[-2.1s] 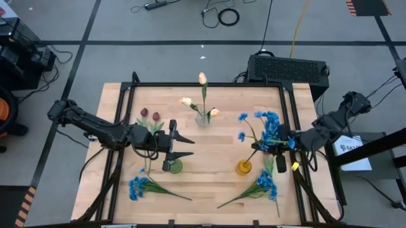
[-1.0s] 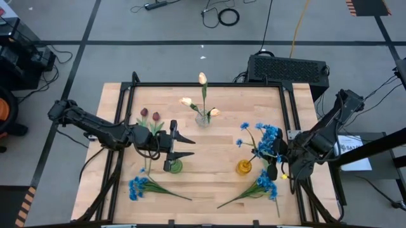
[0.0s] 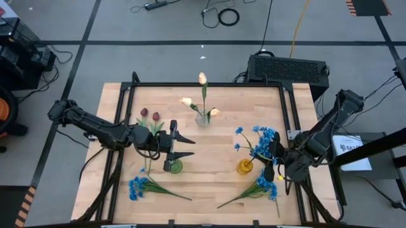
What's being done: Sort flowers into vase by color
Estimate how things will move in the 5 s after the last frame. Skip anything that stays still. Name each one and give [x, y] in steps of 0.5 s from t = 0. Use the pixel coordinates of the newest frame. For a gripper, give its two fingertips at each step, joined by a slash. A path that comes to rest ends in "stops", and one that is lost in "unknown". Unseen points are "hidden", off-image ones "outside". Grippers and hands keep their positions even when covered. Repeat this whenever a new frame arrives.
blue flower bunch: [257, 145] [249, 149] stops
robot's left gripper: [196, 143]/[194, 154] [196, 143]/[194, 154] [196, 144]/[194, 154] [195, 145]/[194, 155] [195, 147]/[193, 157] [192, 153]/[190, 163] [201, 162]/[199, 173] [216, 177]/[214, 188] [220, 183]/[218, 194] [237, 194]/[236, 204] [238, 190]/[238, 200]
robot's right gripper: [250, 154]/[250, 152] [249, 158]/[250, 151] [249, 159]/[252, 145] [254, 159]/[256, 144] [262, 148]/[263, 134] [265, 134]/[268, 120] [263, 128]/[268, 116] [263, 131]/[267, 122] [263, 138]/[266, 129] [263, 141]/[265, 132] [265, 145]/[267, 137]

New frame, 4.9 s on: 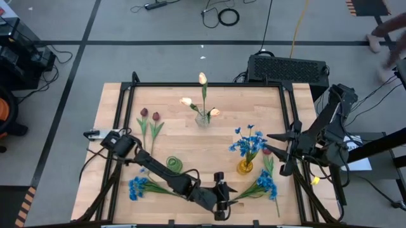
blue flower bunch: [258, 189] [258, 189] [258, 189] [258, 189] [258, 190] [260, 199] [261, 202] [266, 205] [278, 208] [284, 203] [289, 193]
robot's left gripper: [237, 192]/[238, 202] [238, 191]/[239, 200] [236, 196]/[237, 205] [232, 196]/[233, 204] [230, 198]/[230, 201] [230, 201]/[230, 202] [230, 198]/[230, 199] [222, 202]/[222, 203] [229, 200]/[228, 202] [240, 195]/[240, 196] [248, 191]/[248, 192]
robot's right gripper: [265, 145]/[267, 136] [265, 146]/[267, 137] [265, 146]/[267, 137] [265, 146]/[267, 137] [265, 146]/[267, 138] [265, 148]/[267, 139] [272, 140]/[274, 130] [277, 150]/[277, 140] [262, 183]/[262, 169] [258, 196]/[256, 173] [256, 197]/[254, 175]

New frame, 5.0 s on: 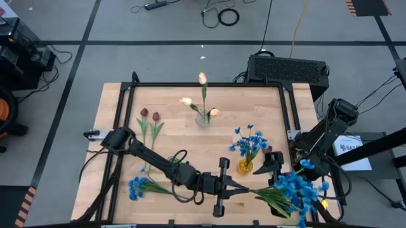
blue flower bunch: [289, 193] [290, 193] [291, 193] [292, 193] [291, 187] [289, 175] [280, 161] [288, 164] [294, 166] stops
robot's left gripper: [248, 191]/[248, 192] [249, 190]/[249, 191] [249, 189]/[249, 190] [250, 187]/[250, 188] [245, 175]/[247, 188] [214, 167]/[221, 186] [209, 164]/[213, 182] [239, 158]/[242, 171] [244, 155]/[248, 168] [247, 152]/[253, 168] [249, 150]/[254, 161]
robot's right gripper: [256, 197]/[254, 175] [265, 199]/[263, 183] [264, 197]/[262, 186] [263, 192]/[263, 191] [262, 184]/[262, 184] [263, 171]/[263, 170] [259, 162]/[259, 162] [270, 166]/[270, 165] [274, 171]/[274, 170] stops

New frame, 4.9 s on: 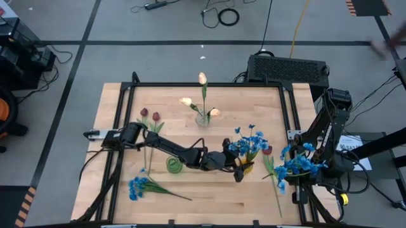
blue flower bunch: [294, 168] [293, 168] [285, 167] [277, 166] [268, 165] [265, 164] [262, 164] stops
robot's left gripper: [248, 150]/[254, 163] [250, 151]/[253, 159] [252, 152]/[254, 158] [252, 151]/[254, 157] [251, 148]/[253, 155] [251, 147]/[253, 154] [251, 147]/[253, 153] [250, 147]/[253, 153] [250, 145]/[253, 151] [250, 146]/[253, 152] [248, 147]/[251, 154]
robot's right gripper: [274, 172]/[274, 171] [272, 172]/[272, 171] [268, 172]/[268, 171] [259, 167]/[259, 167] [254, 163]/[254, 162] [251, 164]/[251, 163] [249, 162]/[249, 162] [248, 163]/[249, 160] [249, 166]/[251, 158] [250, 167]/[253, 154] [253, 166]/[257, 153]

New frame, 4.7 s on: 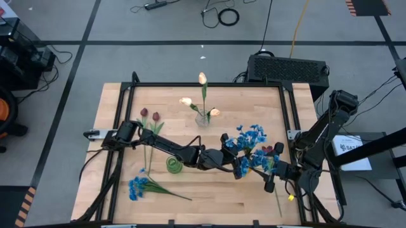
robot's left gripper: [249, 147]/[252, 153] [247, 145]/[252, 157] [245, 140]/[252, 158] [241, 140]/[248, 159] [236, 146]/[242, 167] [239, 161]/[242, 185] [244, 161]/[248, 182] [245, 150]/[251, 171] [244, 149]/[251, 169] [239, 156]/[245, 176] [226, 160]/[233, 182]
robot's right gripper: [250, 168]/[253, 154] [253, 166]/[258, 153] [254, 166]/[260, 148] [253, 167]/[260, 147] [254, 170]/[259, 150] [255, 169]/[260, 149] [255, 169]/[260, 149] [255, 170]/[260, 150] [258, 174]/[262, 153] [270, 179]/[271, 157] [275, 172]/[277, 150]

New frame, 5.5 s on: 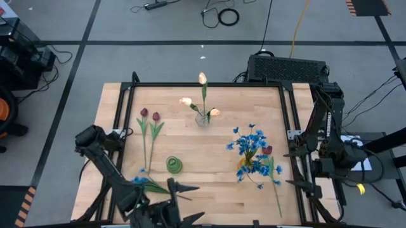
blue flower bunch: [149, 187] [149, 187] [149, 187] [149, 187] [149, 187] [150, 189] [158, 203] [178, 205] [203, 189] [206, 156] [200, 148]
robot's left gripper: [200, 189]/[204, 214] [179, 212]/outside [164, 195]/[165, 209] [168, 189]/[166, 198] [166, 188]/[164, 195] [166, 189]/[165, 190] [174, 202]/[173, 204] [190, 211]/[189, 212] [221, 192]/[220, 193] [227, 159]/[227, 161] [217, 154]/[217, 155]
robot's right gripper: [287, 181]/[284, 157] [287, 193]/[285, 167] [287, 198]/[286, 171] [287, 198]/[286, 171] [287, 199]/[286, 172] [287, 199]/[285, 172] [283, 196]/[283, 169] [283, 196]/[283, 170] [279, 201]/[276, 174] [257, 200]/[264, 175] [233, 191]/[246, 171]

